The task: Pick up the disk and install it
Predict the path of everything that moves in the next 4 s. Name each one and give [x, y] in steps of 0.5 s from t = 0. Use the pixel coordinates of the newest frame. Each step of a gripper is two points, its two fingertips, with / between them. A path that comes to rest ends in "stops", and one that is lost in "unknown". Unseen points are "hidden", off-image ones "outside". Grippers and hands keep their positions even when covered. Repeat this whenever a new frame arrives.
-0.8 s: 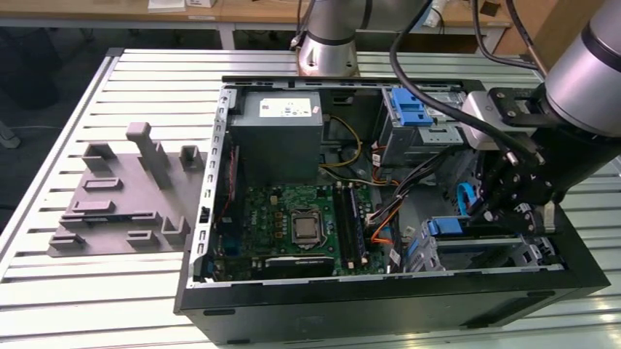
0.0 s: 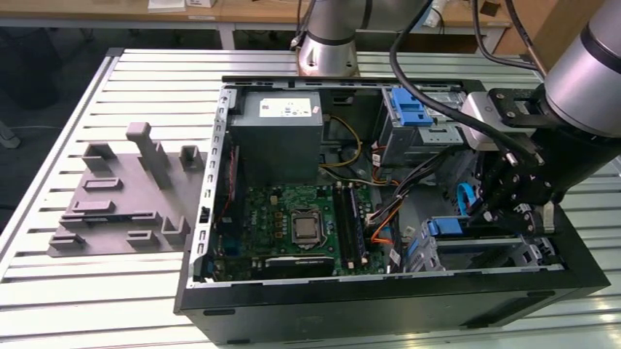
gripper: [476, 218]/[477, 223] [476, 218]/[477, 223] [475, 215]/[478, 224] [473, 207]/[482, 229] [474, 196]/[488, 233] [478, 192]/[492, 228] [480, 198]/[489, 221] [483, 208]/[485, 212] [484, 210]/[484, 210]

